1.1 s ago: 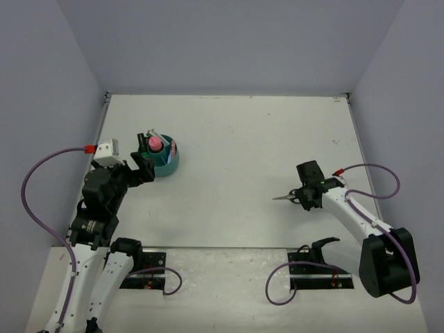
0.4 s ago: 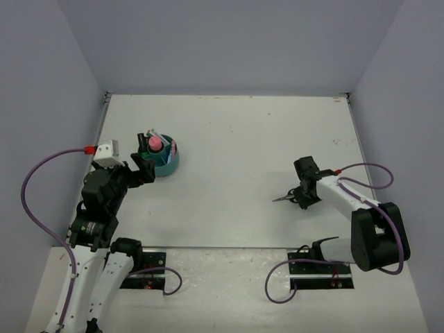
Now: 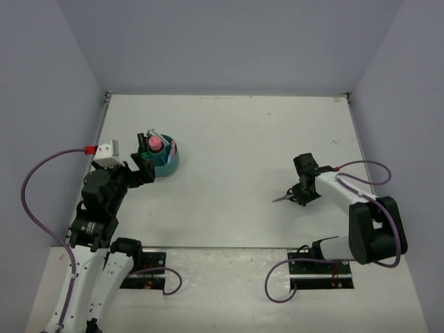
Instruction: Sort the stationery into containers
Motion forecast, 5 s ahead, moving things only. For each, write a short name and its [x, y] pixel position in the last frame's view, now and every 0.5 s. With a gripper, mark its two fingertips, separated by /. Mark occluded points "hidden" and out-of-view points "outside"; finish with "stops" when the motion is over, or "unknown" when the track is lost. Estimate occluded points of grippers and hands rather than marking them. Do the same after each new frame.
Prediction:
black-handled scissors: [287, 196] [286, 193] [270, 183] [252, 191] [249, 191] [243, 186] [191, 155] hidden hidden hidden hidden
robot's left gripper: [128, 163]/[153, 160] [128, 163]/[154, 160] [182, 168]/[198, 172] [236, 167]/[250, 175] [248, 176]/[250, 177] [252, 176]/[252, 176] [190, 141]/[191, 141] [126, 137]/[126, 137] [133, 140]/[133, 140] [130, 157]/[141, 143] [131, 150]/[150, 132]
robot's right gripper: [297, 198]/[299, 202] [297, 198]/[297, 198] [284, 179]/[284, 179] [260, 182]/[260, 182] [257, 182]/[257, 182] [252, 182]/[265, 181] [263, 182]/[288, 183] [262, 187]/[287, 187] stops

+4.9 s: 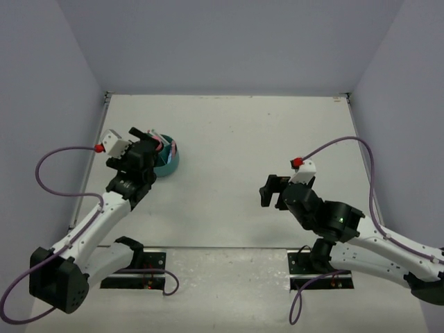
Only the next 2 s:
robot's left gripper: [129, 154]/[145, 135] [122, 147]/[148, 138] [119, 165]/[147, 159] [110, 170]/[137, 162] [106, 174]/[133, 169]
robot's right gripper: [261, 189]/[286, 188] [299, 171]/[325, 175] [311, 172]/[339, 176] [311, 173]/[338, 177] [312, 179]/[338, 183]

